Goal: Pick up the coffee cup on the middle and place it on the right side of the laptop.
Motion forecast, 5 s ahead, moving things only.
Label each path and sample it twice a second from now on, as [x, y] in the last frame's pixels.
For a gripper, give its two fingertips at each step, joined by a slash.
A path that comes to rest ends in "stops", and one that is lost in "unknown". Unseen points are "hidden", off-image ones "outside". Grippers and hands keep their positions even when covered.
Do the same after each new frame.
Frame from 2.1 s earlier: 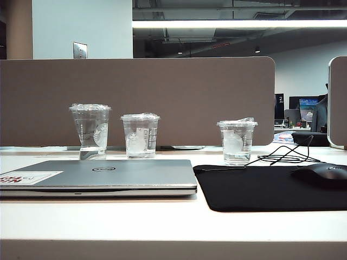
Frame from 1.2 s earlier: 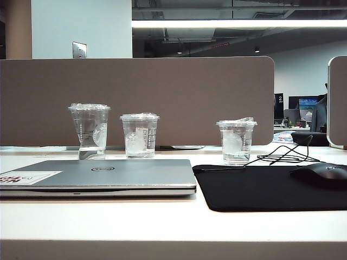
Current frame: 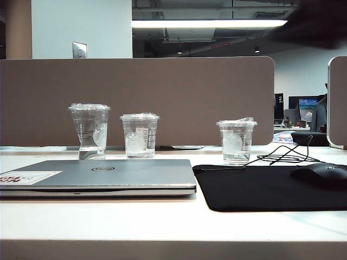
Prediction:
clear plastic lidded coffee cup: [140, 135] [140, 135] [140, 135] [137, 134] [130, 135] [130, 135] [127, 135] [128, 135] [129, 135] [130, 135] [131, 132]
robot's right gripper: [259, 34]/[261, 35] [154, 105]/[180, 114] [139, 137]/[162, 142] [130, 137]/[154, 142] [125, 141]/[149, 146] [123, 137]/[147, 141] [119, 138]/[145, 141] [118, 135]/[145, 137] [119, 136]/[145, 139] [121, 136]/[144, 138] [122, 134]/[144, 138]

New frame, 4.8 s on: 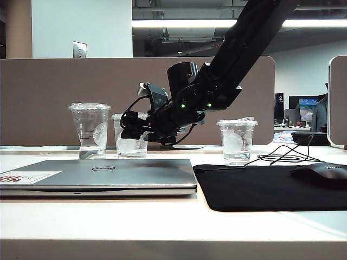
clear plastic lidded coffee cup: [131, 135] [131, 128] [132, 124] [141, 123] [153, 126] [166, 130] [177, 132] [184, 133] [200, 130] [220, 139] [227, 144]
robot's right gripper: [123, 135]/[145, 138] [123, 126]/[143, 130] [126, 119]/[146, 124] [134, 124]/[154, 129] [150, 124]/[170, 129] [162, 126]/[184, 132] [173, 126]/[195, 132] [175, 128]/[197, 134] [189, 124]/[212, 128] [216, 136]/[240, 141] [220, 138]/[244, 142]

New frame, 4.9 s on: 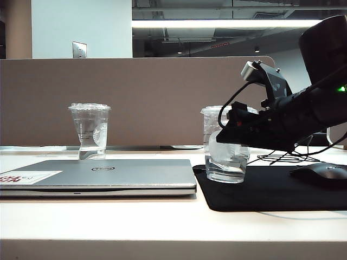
robot's right gripper: [220, 138]/[244, 142] [214, 137]/[247, 143] [215, 127]/[248, 134] [230, 121]/[266, 128] [258, 104]/[287, 112] [298, 59]/[299, 59] [307, 37]/[308, 38] [308, 36]/[308, 36] [308, 36]/[308, 36] [308, 36]/[308, 36] [310, 33]/[311, 33]

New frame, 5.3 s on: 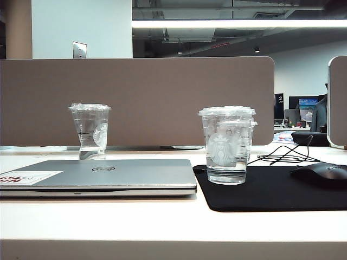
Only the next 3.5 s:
robot's right gripper: [331, 6]/[332, 6] outside outside outside outside outside stops

